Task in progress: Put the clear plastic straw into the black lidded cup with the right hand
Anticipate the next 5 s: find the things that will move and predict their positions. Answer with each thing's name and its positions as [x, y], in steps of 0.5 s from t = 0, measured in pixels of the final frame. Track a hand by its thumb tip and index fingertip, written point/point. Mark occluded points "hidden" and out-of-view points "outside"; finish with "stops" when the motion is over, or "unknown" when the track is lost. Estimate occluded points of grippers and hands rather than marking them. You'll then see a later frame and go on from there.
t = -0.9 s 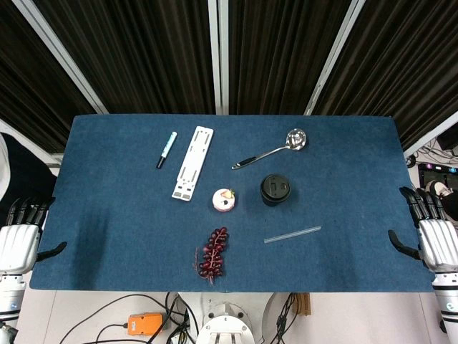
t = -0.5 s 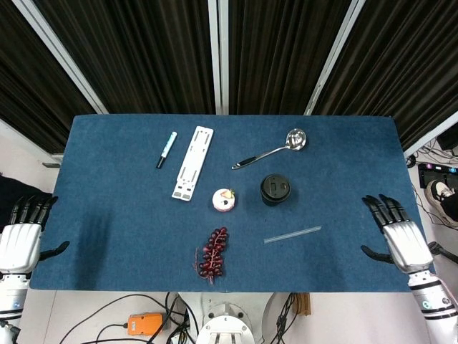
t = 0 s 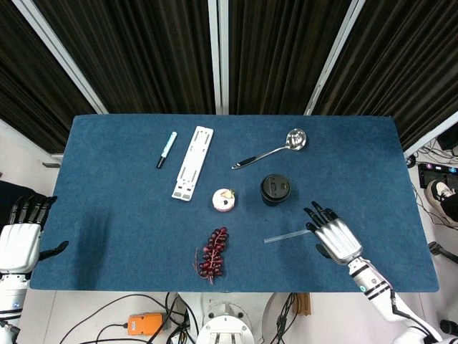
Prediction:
clear plastic straw: [293, 235] [293, 235] [292, 234] [289, 235] [286, 213] [280, 187] [275, 178] [275, 176] [277, 174] [283, 179] [285, 181]
right robot hand: [317, 245]/[307, 224] [294, 238]/[285, 226] [285, 236]/[276, 226] [282, 239]/[276, 226] [279, 216]/[281, 198] [281, 196]/[278, 176] [281, 191]/[273, 171] [281, 189]/[274, 170] [284, 188]/[276, 167] [289, 180]/[283, 153] [333, 197]/[339, 154]

